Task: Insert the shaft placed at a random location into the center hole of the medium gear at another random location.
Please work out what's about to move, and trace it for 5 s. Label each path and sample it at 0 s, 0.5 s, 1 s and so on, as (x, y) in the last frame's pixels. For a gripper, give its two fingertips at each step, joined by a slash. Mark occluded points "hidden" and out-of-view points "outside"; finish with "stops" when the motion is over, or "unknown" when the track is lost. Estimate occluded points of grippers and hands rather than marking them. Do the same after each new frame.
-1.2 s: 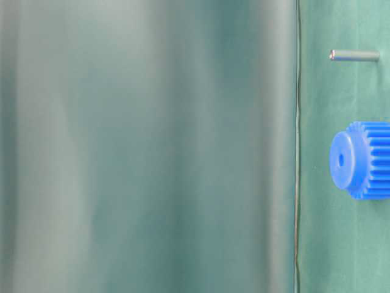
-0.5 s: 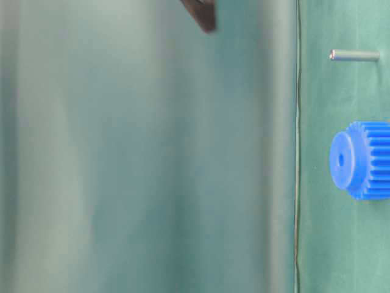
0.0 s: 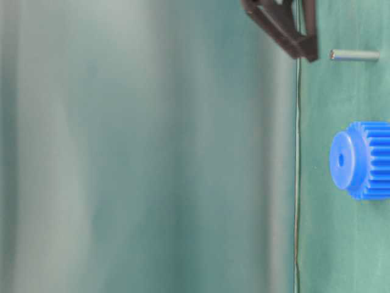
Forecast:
silver metal shaft: (355, 56) (355, 55) (353, 55) (339, 54) (289, 63) (284, 106) (281, 145) (287, 155) (315, 162) (312, 162) (299, 161)
black robot gripper: (312, 58)/(296, 56) (323, 59)/(315, 56) (331, 60)/(329, 56) (316, 61)/(315, 56) (266, 70)/(266, 65) (262, 113)/(262, 108) (258, 151)/(259, 146) (265, 162)/(265, 157) (292, 170)/(292, 165) (290, 171)/(290, 166) (276, 170)/(276, 164)

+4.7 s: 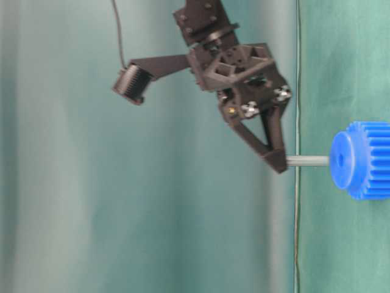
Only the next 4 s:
silver metal shaft: (304, 161) (303, 161) (335, 161) (350, 161) (356, 161) stops
black robot gripper: (281, 169)/(281, 164) (280, 170)/(280, 164) (313, 170)/(313, 165) (327, 169)/(327, 164) (333, 170)/(328, 163) (331, 173)/(318, 163) (318, 159)/(302, 149) (287, 118)/(275, 112) (256, 76)/(247, 74)

